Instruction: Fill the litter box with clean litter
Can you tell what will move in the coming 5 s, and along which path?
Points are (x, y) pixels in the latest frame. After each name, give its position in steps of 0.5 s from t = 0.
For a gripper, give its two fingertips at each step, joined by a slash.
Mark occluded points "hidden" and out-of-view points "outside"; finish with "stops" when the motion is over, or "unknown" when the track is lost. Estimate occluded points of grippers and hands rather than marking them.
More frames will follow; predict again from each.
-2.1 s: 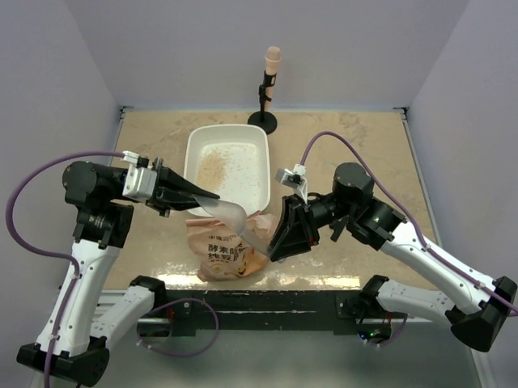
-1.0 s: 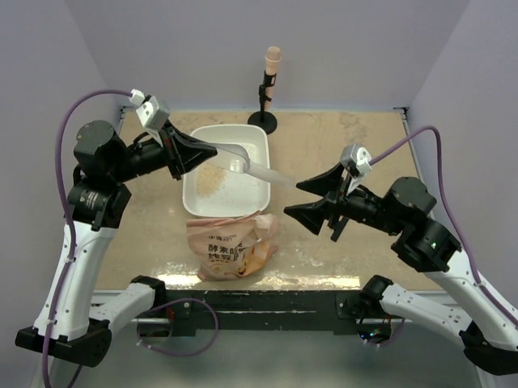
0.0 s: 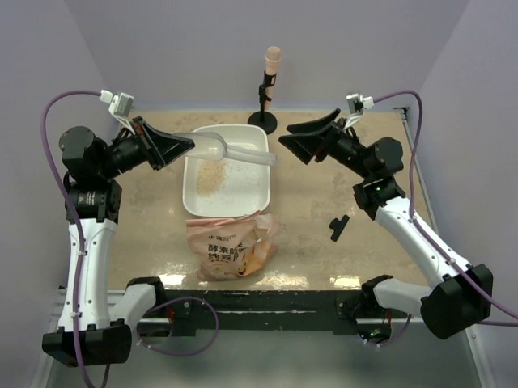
clear plastic scoop: (220, 150) (219, 151) (220, 152) (220, 153) (220, 154) (220, 157) (220, 158) (220, 158) (233, 158) (262, 155) (278, 174)
robot's left gripper: (193, 142)/(193, 142) (194, 149)/(194, 149) (194, 150)/(195, 150) (194, 150)/(195, 150) (195, 150)/(195, 150) (195, 154)/(195, 154) (195, 154)/(195, 154) (195, 154)/(195, 154) (192, 158)/(198, 162) (219, 178)/(221, 201) (242, 196)/(245, 220)
robot's right gripper: (280, 138)/(287, 128) (271, 162)/(271, 146) (256, 163)/(261, 150) (254, 166)/(256, 154) (252, 164)/(253, 158) (251, 163)/(252, 158) (250, 168)/(250, 158) (246, 167)/(247, 162) (249, 167)/(250, 163) (282, 157)/(286, 154) (297, 183)/(302, 179)

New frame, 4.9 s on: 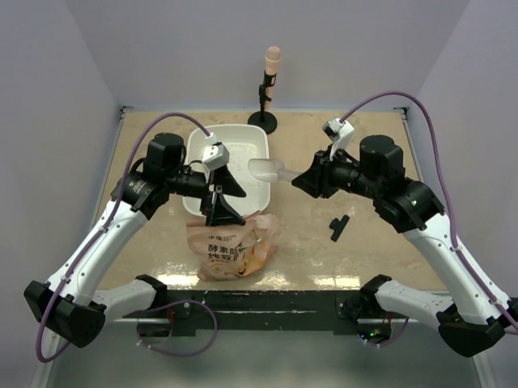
clear plastic scoop: (276, 172) (284, 181) (287, 188) (290, 192) (292, 201) (286, 207) (277, 213) (290, 207) (301, 202) (288, 215) (276, 222)
peach printed litter bag: (231, 247) (232, 247) (233, 247) (232, 243) (226, 237) (224, 241) (222, 249) (230, 242) (238, 236) (238, 240) (238, 242)
robot's left gripper: (245, 195)/(245, 221) (229, 201)/(238, 223) (223, 220)/(232, 238) (230, 227)/(231, 227) (223, 216)/(224, 217) (216, 229)/(216, 230) (221, 231)/(221, 231) (231, 222)/(231, 223) (235, 220)/(235, 221) (229, 228)/(229, 228) (231, 227)/(231, 227)
robot's right gripper: (294, 180)/(299, 177) (303, 188)/(308, 185) (306, 195)/(311, 192) (309, 198)/(314, 195) (313, 202)/(318, 199) (309, 210)/(313, 207) (300, 211)/(304, 209) (305, 206)/(310, 204) (322, 206)/(327, 204) (308, 217)/(313, 215) (302, 217)/(306, 215)

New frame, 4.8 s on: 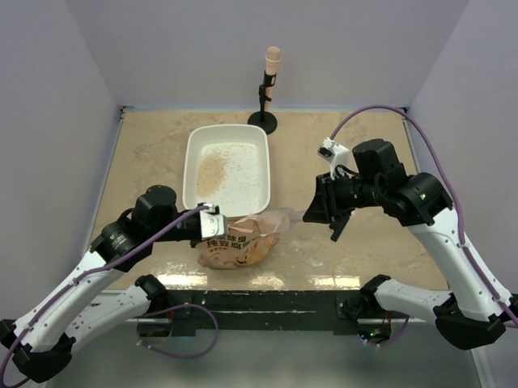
clear plastic scoop: (283, 219) (266, 225) (261, 227) (260, 229) (259, 232) (253, 241) (247, 254) (242, 257) (240, 256) (238, 254) (244, 249)
peach printed litter bag: (238, 242) (237, 243) (237, 244) (237, 244) (238, 245) (236, 245) (233, 250) (228, 254) (222, 256) (217, 257) (218, 258)
robot's left gripper: (230, 227)/(230, 228) (231, 227)/(231, 228) (230, 229)/(230, 229) (229, 230)/(229, 231) (228, 230)/(228, 231) (229, 230)/(229, 230) (227, 236)/(227, 237) (217, 237)/(217, 237) (199, 233)/(199, 233) stops
robot's right gripper: (305, 217)/(310, 214) (290, 221)/(294, 219) (281, 220)/(286, 218) (262, 228)/(267, 226) (268, 229)/(274, 226) (265, 239)/(270, 237) (260, 256)/(263, 255) (262, 260)/(263, 259) (258, 256)/(258, 255) (259, 253)/(260, 252) (263, 249)/(264, 248)

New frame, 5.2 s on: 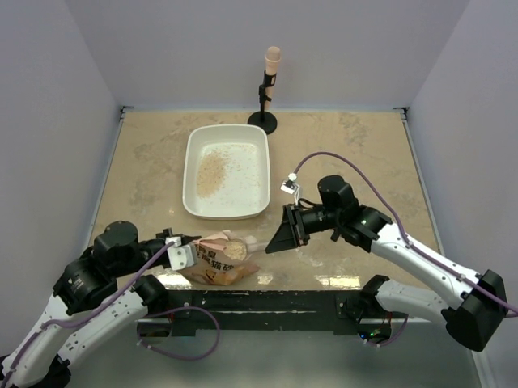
clear plastic scoop: (247, 248) (248, 255) (252, 259) (252, 259) (256, 268) (258, 272) (259, 269) (256, 251) (250, 213) (240, 176) (245, 172)
robot's left gripper: (201, 237)/(201, 238) (198, 242)/(199, 242) (197, 244)/(197, 244) (197, 243)/(197, 244) (196, 243)/(196, 243) (194, 243)/(194, 244) (194, 242)/(194, 243) (192, 242)/(192, 242) (190, 245)/(190, 245) stops
robot's right gripper: (267, 251)/(268, 250) (270, 259)/(271, 259) (278, 266)/(278, 266) (279, 264)/(279, 264) (287, 271)/(286, 271) (289, 277)/(288, 278) (290, 275)/(289, 276) (287, 260)/(286, 261) (276, 227)/(276, 229) (253, 187)/(255, 189) (255, 181)/(260, 181)

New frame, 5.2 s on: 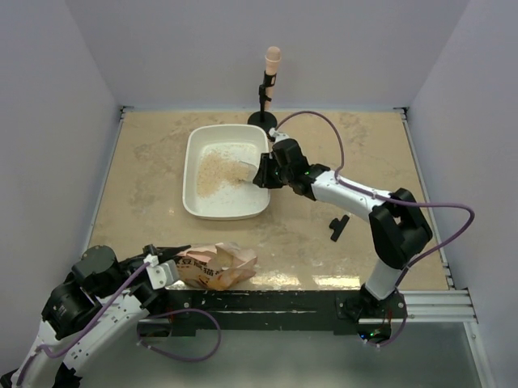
clear plastic scoop: (247, 172) (238, 168) hidden (255, 187) (256, 234) (250, 243) (243, 251) (234, 259) (221, 266) (218, 270) (229, 269)
robot's left gripper: (191, 247)/(191, 247) (193, 244)/(194, 244) (194, 242)/(194, 242) (201, 232)/(201, 233) (201, 233)/(201, 234) (201, 234)/(201, 234) (202, 237)/(202, 237) (204, 240)/(205, 240) (206, 244)/(206, 244) (206, 243)/(206, 244) (200, 245)/(201, 245)
robot's right gripper: (255, 181)/(260, 181) (238, 177)/(244, 174) (258, 175)/(264, 172) (271, 207)/(276, 204) (282, 240)/(286, 236) (279, 244)/(284, 241) (261, 249)/(266, 246) (247, 256)/(252, 254) (224, 271)/(228, 271) (233, 275)/(236, 275) (248, 277)/(249, 276)

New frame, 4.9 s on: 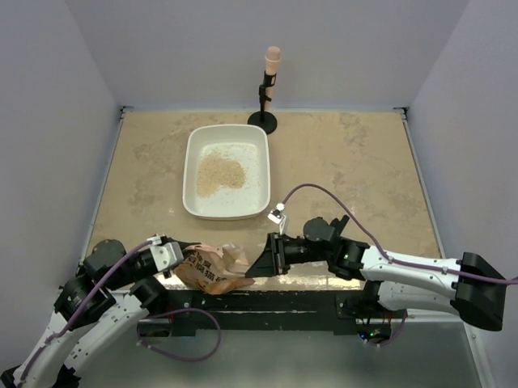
clear plastic scoop: (227, 270) (235, 266) (245, 261) (252, 263) (258, 255) (258, 220) (247, 183) (251, 174) (260, 184) (264, 194) (269, 204)
robot's right gripper: (246, 276)/(248, 275) (255, 275)/(256, 276) (267, 270)/(266, 270) (279, 276)/(278, 276) (285, 272)/(285, 273) (278, 239)/(279, 241) (260, 193)/(263, 196) (263, 170)/(267, 173) (263, 179)/(269, 181) (269, 176)/(275, 178) (292, 205)/(297, 204)

